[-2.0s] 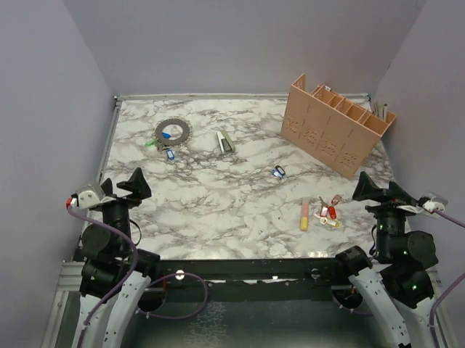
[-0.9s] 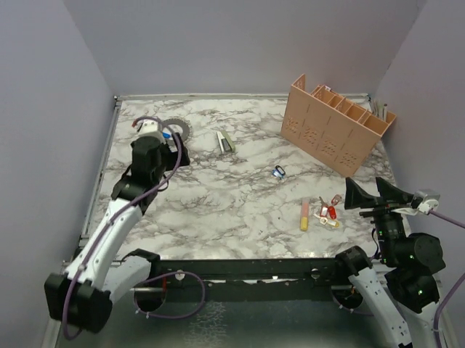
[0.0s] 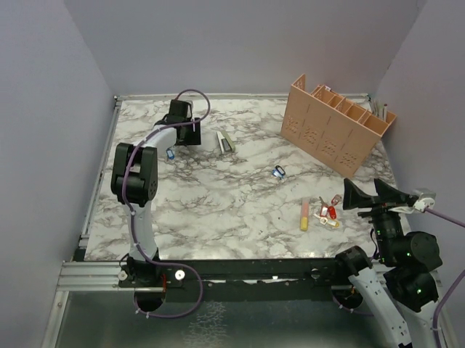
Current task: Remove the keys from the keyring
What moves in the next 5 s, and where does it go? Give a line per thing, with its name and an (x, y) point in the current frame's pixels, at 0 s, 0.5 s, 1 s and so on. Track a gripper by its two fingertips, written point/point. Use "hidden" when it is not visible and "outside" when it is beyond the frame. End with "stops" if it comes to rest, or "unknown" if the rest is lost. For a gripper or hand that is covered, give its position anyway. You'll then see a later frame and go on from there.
metal disc keyring with tagged keys: hidden (172, 133) hidden (188, 169) (206, 196) (214, 198) (214, 196) (224, 197) (236, 199) (237, 199) (240, 196)
robot's left gripper: (180, 142)/(196, 142) (171, 137)/(186, 135) (182, 142)/(196, 142) (192, 175)/(206, 173) (224, 196)/(237, 193) (214, 177)/(233, 172) (179, 191)/(197, 182) (209, 201)/(222, 197) (219, 205)/(232, 202) (223, 208)/(236, 205) (226, 206)/(239, 205)
robot's right gripper: (347, 177)/(375, 177) (344, 177)/(373, 177) (344, 178)/(372, 177) (346, 177)/(374, 179) (329, 182)/(348, 184) (285, 191)/(301, 195) (264, 196)/(278, 200) (254, 197)/(267, 203) (254, 199)/(266, 204) (249, 196)/(257, 199) (258, 196)/(259, 196)

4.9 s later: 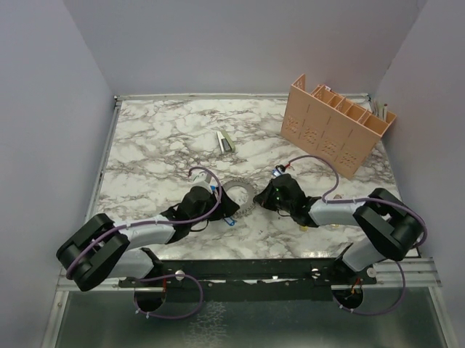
metal disc keyring with tagged keys: (238, 197) (248, 193) (258, 189) (259, 194) (261, 196) (265, 200) (265, 200) (259, 190) (244, 173) (242, 171) (240, 170)
robot's left gripper: (225, 208)/(239, 206) (226, 195)/(242, 197) (230, 168)/(248, 177) (231, 177)/(246, 189) (239, 182)/(251, 196) (248, 192)/(254, 203) (252, 205)/(252, 205) (246, 193)/(247, 193) (234, 182)/(234, 182) stops
robot's right gripper: (256, 198)/(257, 198) (270, 190)/(270, 190) (273, 180)/(273, 180) (274, 183)/(275, 183) (274, 183)/(274, 183) (277, 185)/(277, 185) (278, 186)/(278, 186) (273, 184)/(290, 169) (258, 202)/(275, 185) (234, 214)/(244, 199) (229, 205)/(239, 192)

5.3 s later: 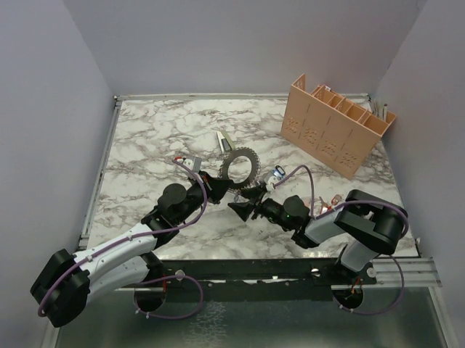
metal disc keyring with tagged keys: (240, 169) (239, 169) (239, 170) (239, 171) (239, 172) (238, 172) (236, 172) (236, 169) (236, 163) (234, 155) (233, 147)
robot's left gripper: (232, 179)/(232, 179) (231, 179)/(232, 179) (231, 180)/(231, 180) (231, 181)/(231, 181) (230, 181)/(230, 181) (229, 181)/(230, 181) (227, 183)/(228, 183) (228, 182)/(228, 183) (230, 173)/(230, 173) (230, 160)/(230, 160) (224, 157)/(225, 157)
robot's right gripper: (228, 203)/(237, 192) (227, 202)/(235, 192) (225, 201)/(232, 193) (228, 203)/(231, 199) (232, 205)/(235, 201) (235, 205)/(238, 200) (241, 210)/(243, 207) (239, 216)/(243, 209) (237, 210)/(242, 200) (233, 204)/(239, 191) (228, 200)/(235, 187)

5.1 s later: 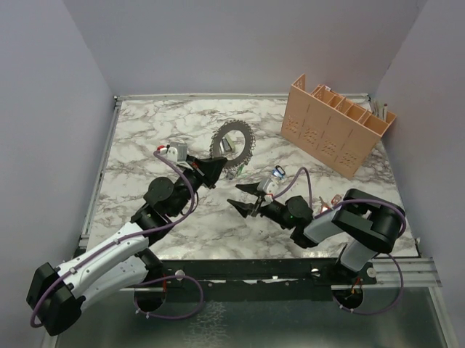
metal disc keyring with tagged keys: (232, 145) (240, 151) (246, 156) (248, 158) (251, 161) (251, 161) (251, 161) (247, 159) (235, 159) (222, 173) (235, 203)
robot's left gripper: (225, 157)/(225, 157) (230, 161)/(230, 161) (235, 166)/(236, 167) (237, 168)/(237, 168) (241, 172)/(241, 172) (241, 171)/(241, 172) (240, 171)/(240, 171) (240, 170)/(240, 170) (226, 169)/(226, 169) (214, 185)/(214, 185) (207, 188)/(212, 187)
robot's right gripper: (227, 199)/(235, 186) (227, 197)/(236, 182) (230, 197)/(240, 180) (231, 197)/(242, 181) (234, 199)/(243, 183) (234, 202)/(239, 189) (235, 200)/(238, 192) (237, 195)/(238, 194) (239, 192)/(239, 191) (238, 198)/(238, 198) (244, 203)/(244, 202)

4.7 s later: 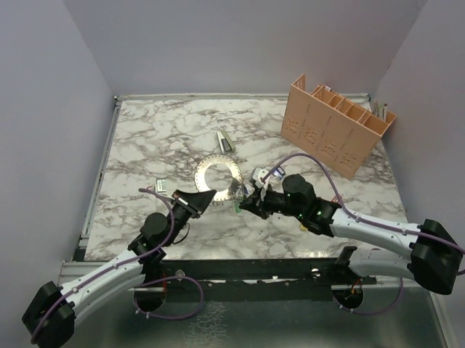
metal disc keyring with tagged keys: (219, 178) (246, 220) (248, 214) (249, 207) (250, 201) (250, 204) (249, 203) (248, 201) (245, 206) (238, 210) (247, 207)
robot's left gripper: (213, 189)/(214, 189) (206, 188)/(214, 188) (220, 188)/(232, 195) (230, 180)/(239, 191) (236, 187)/(242, 196) (239, 192)/(243, 198) (241, 196)/(244, 199) (242, 196)/(245, 202) (239, 192)/(243, 197) (232, 189)/(237, 192) (235, 190)/(239, 194)
robot's right gripper: (240, 203)/(241, 202) (246, 205)/(247, 205) (252, 203)/(252, 203) (257, 198)/(258, 198) (263, 198)/(263, 197) (258, 198)/(259, 197) (256, 199)/(257, 199) (255, 197)/(256, 197) (253, 201)/(253, 201) (251, 206)/(251, 205) (252, 205)/(253, 205)

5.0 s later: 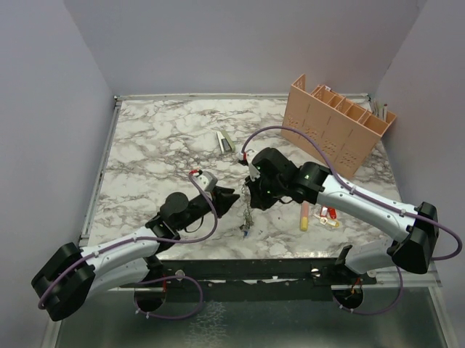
metal disc keyring with tagged keys: (247, 207) (245, 204) (243, 204) (243, 204) (244, 207) (254, 207) (252, 209) (254, 216) stops
robot's left gripper: (236, 190)/(239, 194) (242, 197)/(245, 202) (245, 201)/(248, 206) (243, 199)/(246, 202) (241, 195)/(246, 202) (239, 193)/(245, 203) (244, 192)/(250, 206) (252, 199)/(255, 216) (256, 213)/(256, 215) (256, 212)/(256, 212) (251, 203)/(251, 203)
robot's right gripper: (252, 205)/(253, 205) (252, 205)/(253, 204) (250, 204)/(251, 204) (249, 206)/(249, 205) (254, 206)/(255, 206) (263, 202)/(263, 202) (269, 203)/(269, 203) (267, 208)/(267, 207) (265, 211)/(265, 210) (269, 213)/(269, 212) (271, 216)/(271, 215)

